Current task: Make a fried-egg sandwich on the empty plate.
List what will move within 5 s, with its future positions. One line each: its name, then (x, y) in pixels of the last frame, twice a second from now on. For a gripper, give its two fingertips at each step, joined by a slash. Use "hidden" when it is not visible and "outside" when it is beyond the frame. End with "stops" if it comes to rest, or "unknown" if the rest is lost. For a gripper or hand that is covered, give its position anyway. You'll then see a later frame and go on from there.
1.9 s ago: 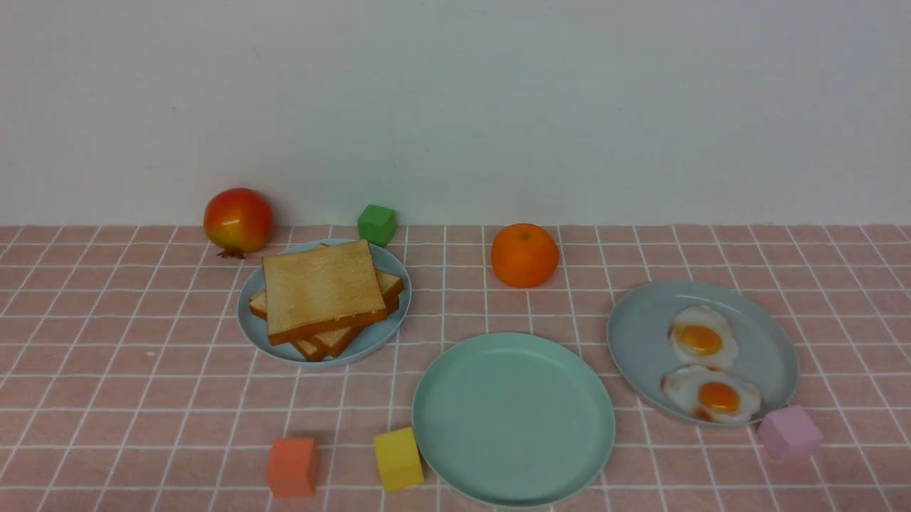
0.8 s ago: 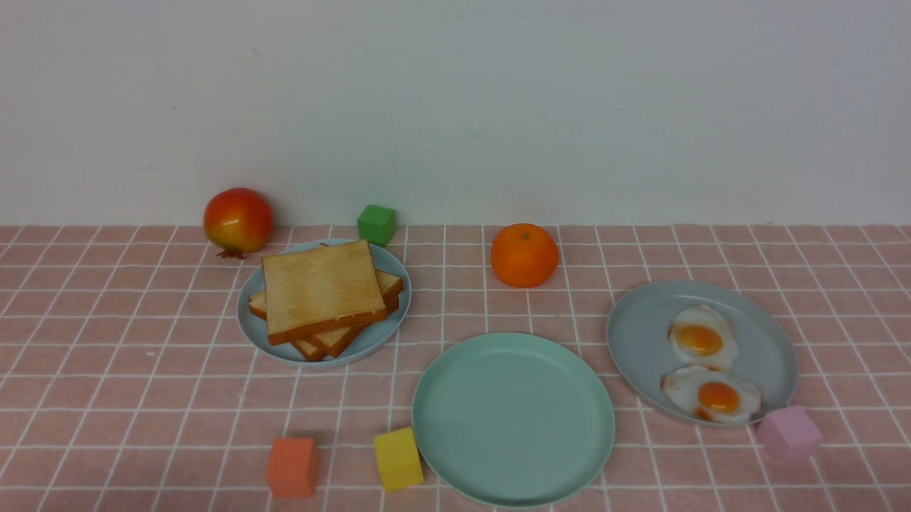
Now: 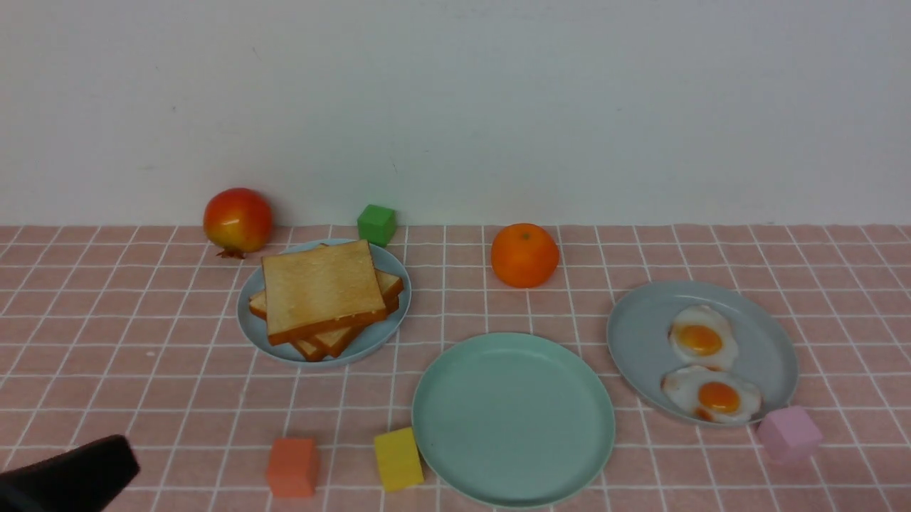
slice of toast: (323, 290) (323, 290) (323, 290) (323, 290) (323, 290) (323, 290) (326, 287) (316, 272) (528, 442) (531, 432) (519, 424)
robot's left gripper: (115, 461)/(116, 461) (271, 381)/(273, 380) (334, 396)/(336, 396) (317, 301)/(318, 301) (340, 301)/(346, 306) (341, 300)/(367, 328) (353, 302)/(363, 313) (359, 263)/(360, 265) (561, 447)/(562, 449) (584, 444)/(585, 446) (569, 438)/(570, 441)
robot's right gripper: outside outside outside outside outside (906, 404)/(908, 402) (904, 406)/(906, 403) (904, 434)/(905, 431) outside outside outside

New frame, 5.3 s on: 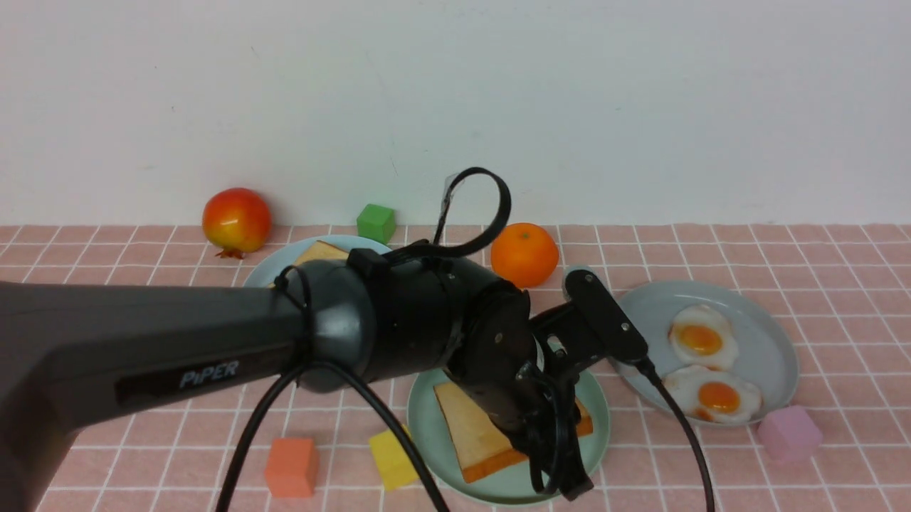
robot's left gripper: (558, 433)/(561, 440) (543, 411)/(573, 447) (439, 336)/(441, 337) outside outside outside outside stops
robot's right gripper: outside outside (862, 436)/(869, 434) (789, 391)/(804, 389) (727, 361)/(776, 373) (724, 364)/(774, 379) (722, 370)/(772, 386) (721, 381)/(765, 396) (712, 350)/(756, 358) (656, 391)/(711, 378) (669, 394)/(721, 377)

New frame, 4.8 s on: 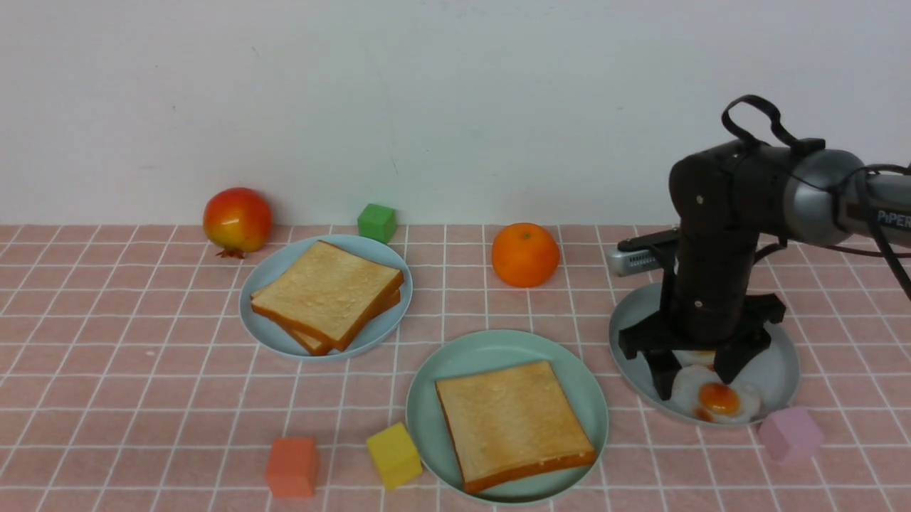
robot's right gripper: (661, 392)/(718, 376) (679, 392)/(708, 382) (662, 394)/(697, 383) (665, 402)/(702, 388) (689, 394)/(690, 394) (712, 351)/(716, 350) (737, 361)/(769, 362) (729, 378)/(760, 377) (736, 378)/(739, 378) (751, 359)/(751, 359) (711, 361)/(737, 356)

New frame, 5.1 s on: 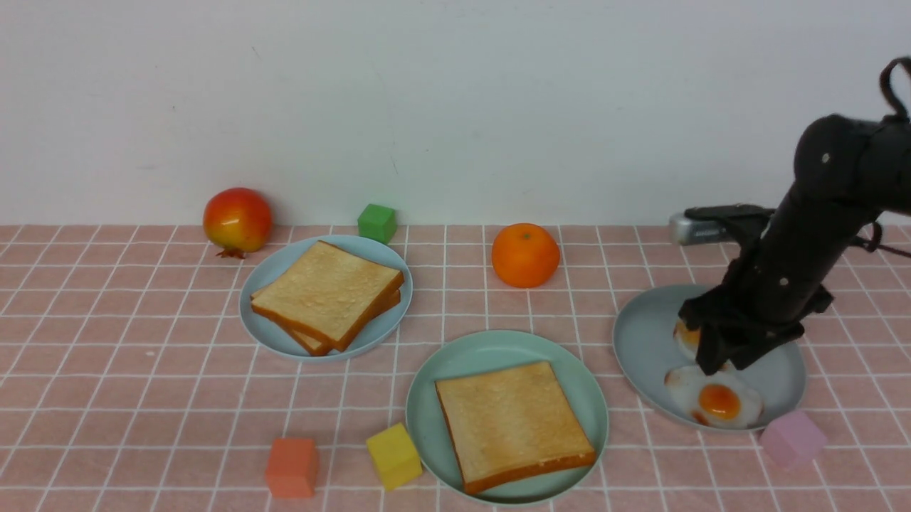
fried egg: (707, 337) (707, 337) (711, 334) (713, 332) (698, 326) (702, 305) (698, 289) (552, 367) (504, 405) (508, 413) (507, 417)
robot's left gripper: outside outside outside outside outside outside (141, 509)/outside (85, 416)/(95, 420) (84, 425)/(94, 429) (87, 429)/(97, 433) (101, 443)/(111, 447)
robot's right gripper: (702, 366)/(732, 360) (697, 360)/(731, 358) (691, 307)/(749, 320) (692, 312)/(742, 320) (720, 318)/(724, 318) (729, 296)/(733, 296) (745, 254)/(749, 254) (575, 339)/(579, 338) (525, 379)/(529, 379) (530, 394)/(535, 393) (530, 355)/(574, 348)

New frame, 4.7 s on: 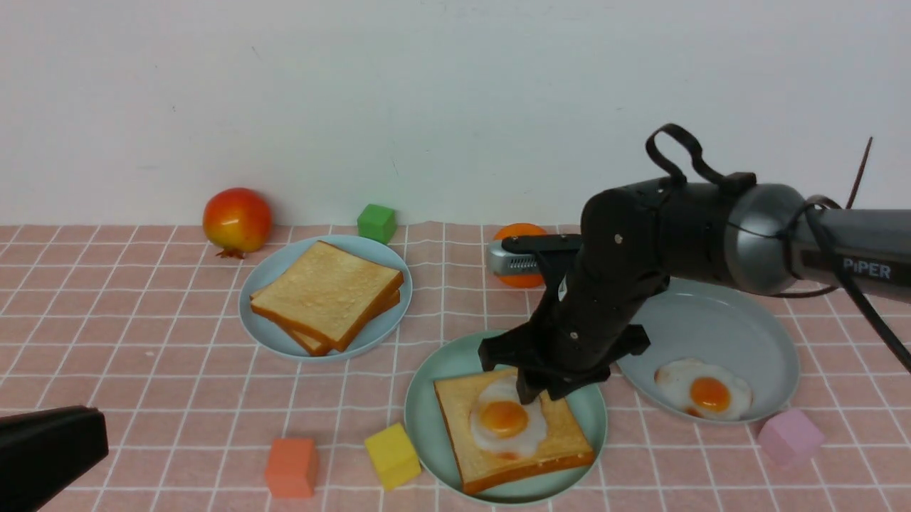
slice of toast: (327, 293) (327, 293) (327, 293) (327, 293) (326, 293) (326, 293) (325, 276) (324, 264) (366, 258) (444, 307) (510, 378)
robot's left gripper: (87, 429)/(97, 434) (146, 453)/(156, 456) (314, 318)/(315, 318) (344, 298)/(371, 310) (343, 305)/(376, 320) (347, 315)/(372, 328) (356, 313)/(357, 313) (348, 264)/(349, 264) (350, 245)/(352, 245) (494, 368)/(496, 369) (506, 414)/(507, 415)
robot's right gripper: (518, 395)/(546, 391) (631, 307)/(645, 304) (841, 350)/(842, 349) (841, 373)/(843, 372) (843, 394)/(845, 393) (844, 393)/(846, 392) (834, 401)/(837, 400) (853, 400)/(856, 398) outside outside outside

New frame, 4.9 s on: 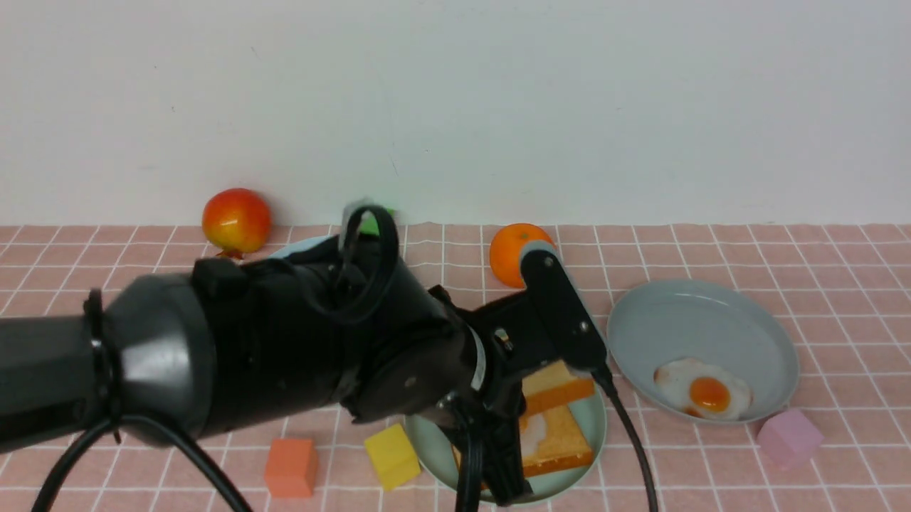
slice of toast: (510, 375) (510, 388) (510, 400) stops
robot's left gripper: (503, 410)/(503, 411) (496, 414)/(497, 416) (516, 434)/(516, 435) (511, 464)/(512, 465) (504, 457)/(505, 459) (503, 441)/(510, 480) (504, 410)/(515, 455) (434, 384)/(435, 386) outside outside outside

